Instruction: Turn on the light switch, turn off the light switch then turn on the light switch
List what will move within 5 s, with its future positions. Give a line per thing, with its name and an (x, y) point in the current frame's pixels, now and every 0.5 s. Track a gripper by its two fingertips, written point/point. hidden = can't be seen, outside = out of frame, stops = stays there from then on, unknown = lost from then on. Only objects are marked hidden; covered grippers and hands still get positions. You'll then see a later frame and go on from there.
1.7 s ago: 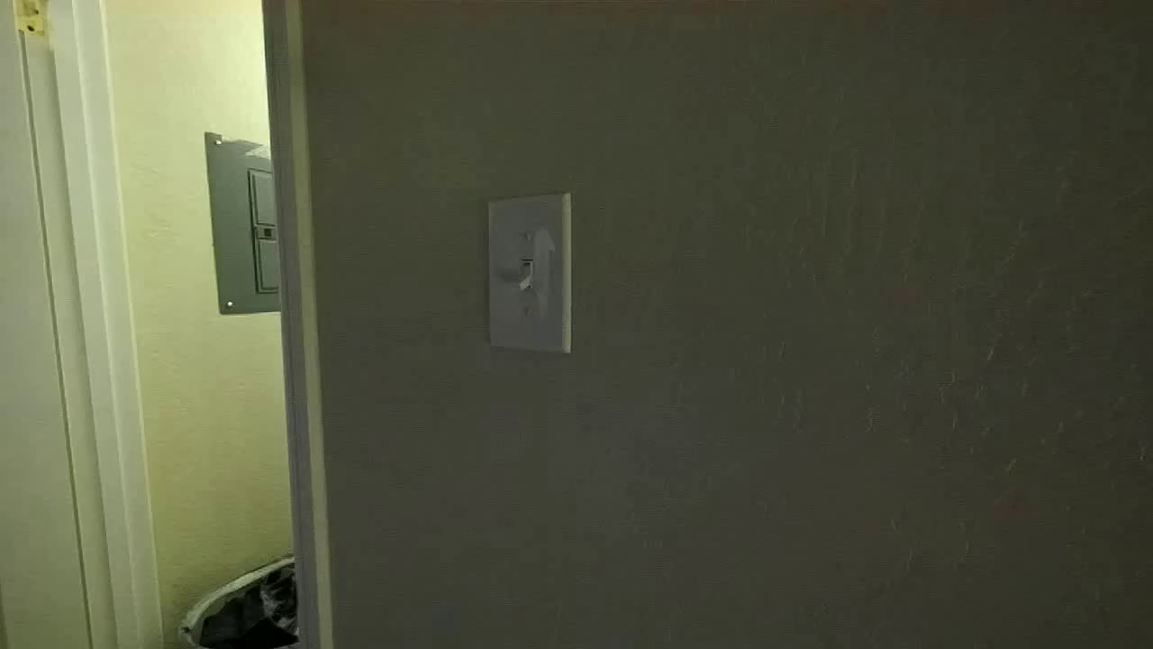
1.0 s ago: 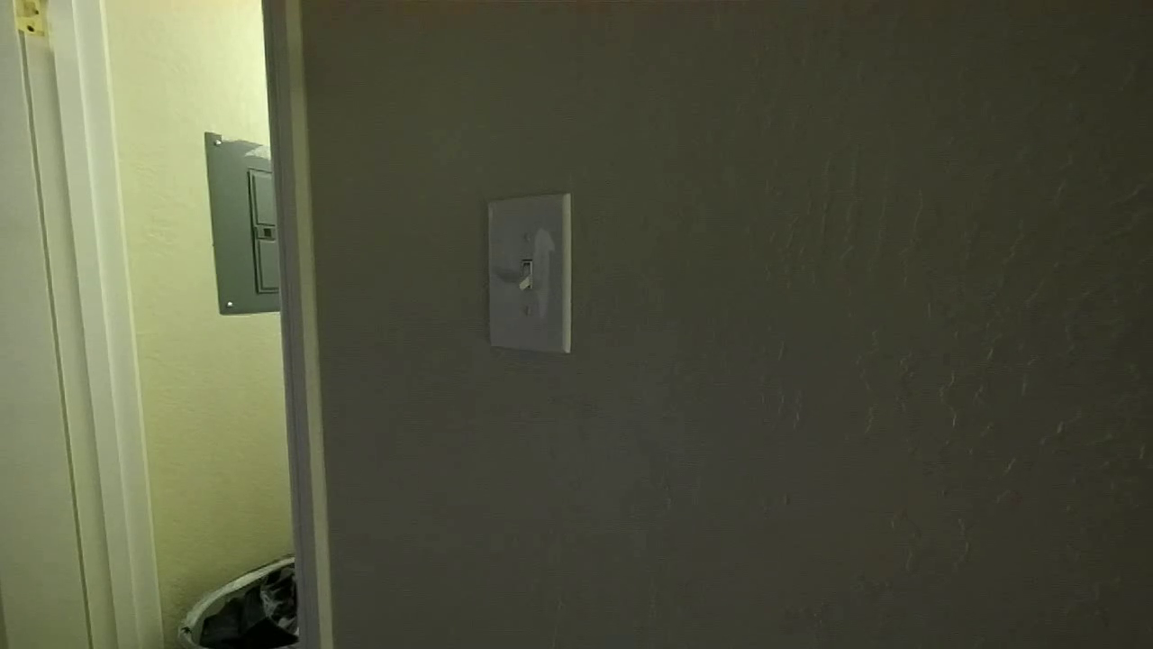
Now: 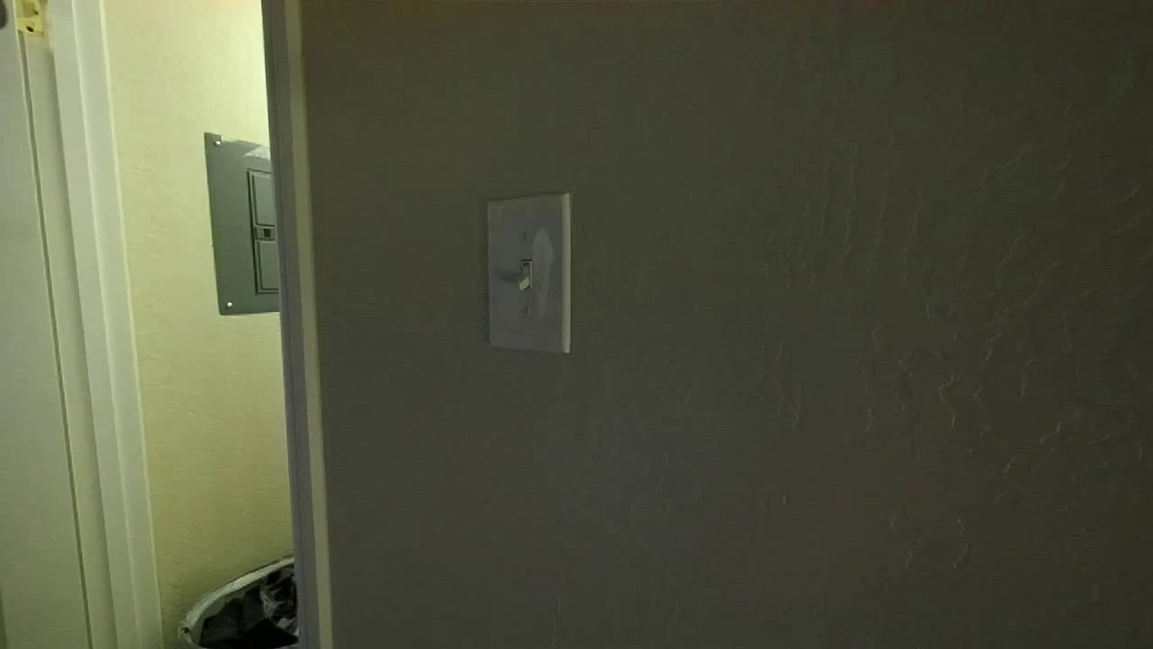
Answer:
gripper: outside (84, 454)/(47, 434) (120, 436)/(78, 420) (339, 379)/(280, 368) (471, 363)/(397, 357) (531, 324)/(468, 328) (563, 301)/(508, 307) (552, 313)/(524, 315) (544, 314)/(541, 314) (546, 294)/(541, 295) (537, 261)/(531, 262)

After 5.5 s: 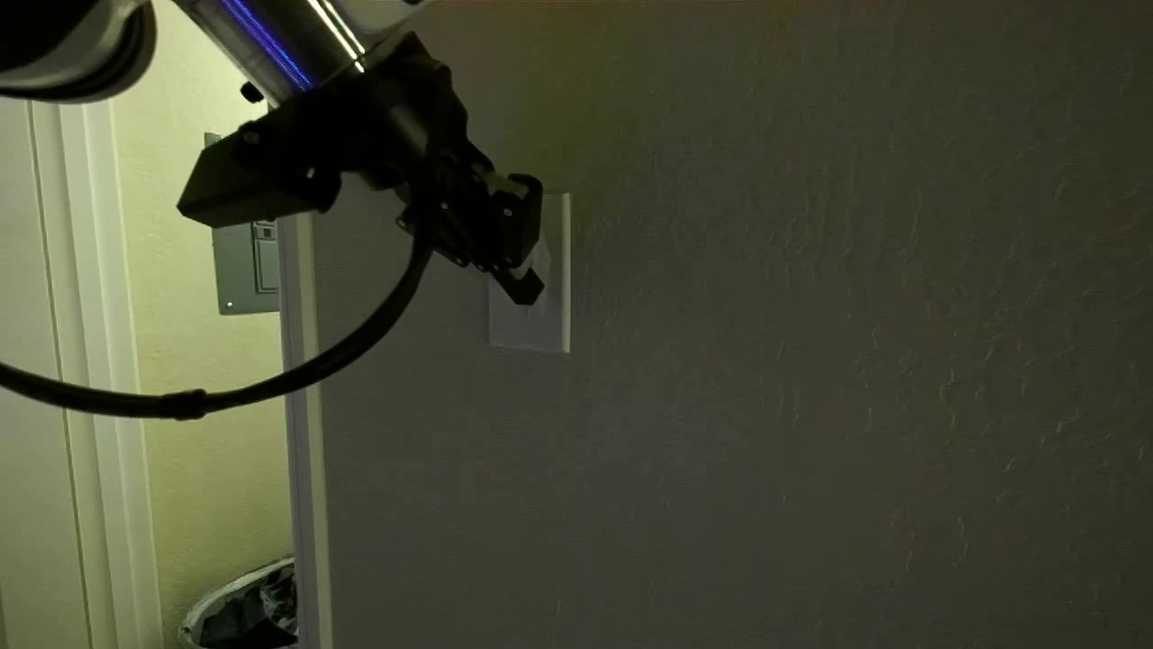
gripper: (536, 296)/(531, 296) (526, 302)/(521, 302) (524, 304)/(518, 303) (524, 298)/(519, 298) (530, 241)/(524, 242) (475, 322)/(470, 321) (484, 315)/(478, 315) (502, 265)/(496, 265) (515, 237)/(509, 237) (525, 250)/(520, 250) (526, 258)/(521, 258)

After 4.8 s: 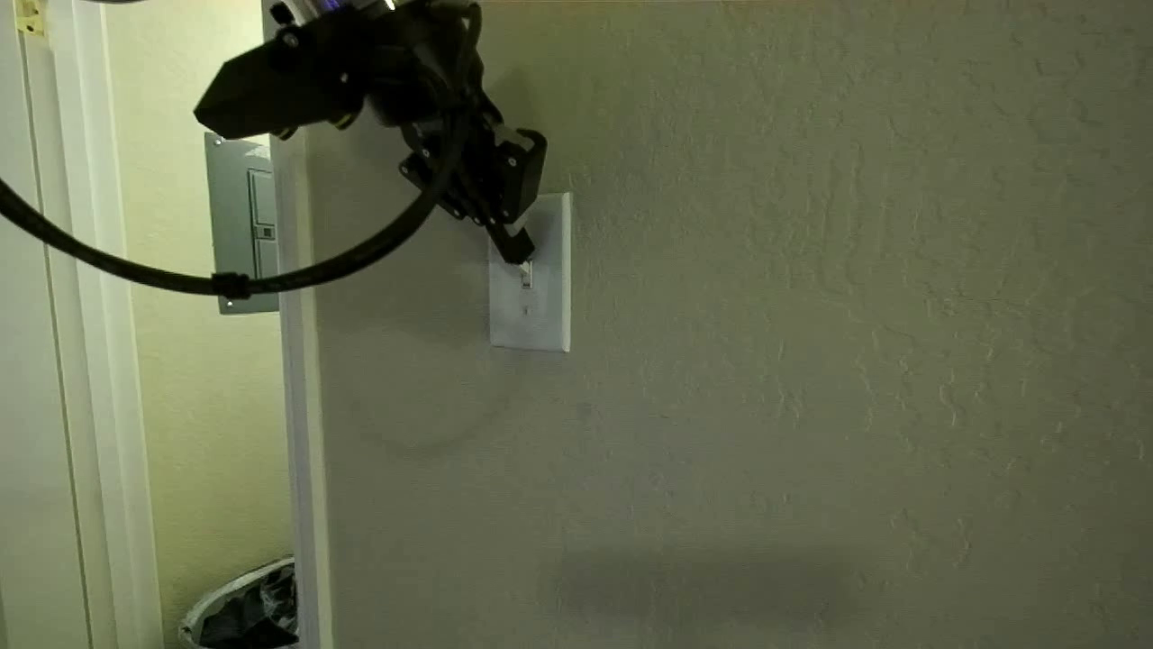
gripper: (527, 258)/(521, 257) (522, 282)/(517, 281) (521, 289)/(516, 288) (504, 311)/(499, 310) (499, 324)/(494, 323) (506, 318)/(501, 317) (521, 311)/(516, 309) (528, 314)/(523, 312) (528, 289)/(523, 288) (518, 289)/(512, 288) (430, 396)/(424, 394)

